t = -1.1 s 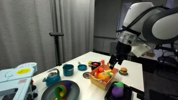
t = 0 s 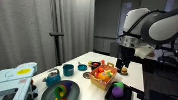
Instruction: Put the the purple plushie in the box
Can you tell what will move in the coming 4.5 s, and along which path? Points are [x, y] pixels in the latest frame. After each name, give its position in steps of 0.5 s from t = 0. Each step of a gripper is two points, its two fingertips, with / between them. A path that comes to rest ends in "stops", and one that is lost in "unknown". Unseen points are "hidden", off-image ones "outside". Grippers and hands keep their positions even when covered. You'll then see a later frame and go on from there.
purple plushie: [118, 92] [118, 92] [118, 92] [117, 93] [114, 96] [116, 93] [117, 90] [114, 82] [110, 68] [106, 59]
black robot gripper: [118, 73]/[127, 68] [122, 79]/[129, 73] [122, 86]/[128, 80] [118, 92]/[125, 86] [110, 98]/[118, 94] [111, 94]/[117, 91] [114, 89]/[118, 86] [112, 81]/[115, 78] [109, 66]/[111, 64] [105, 57]/[108, 56]

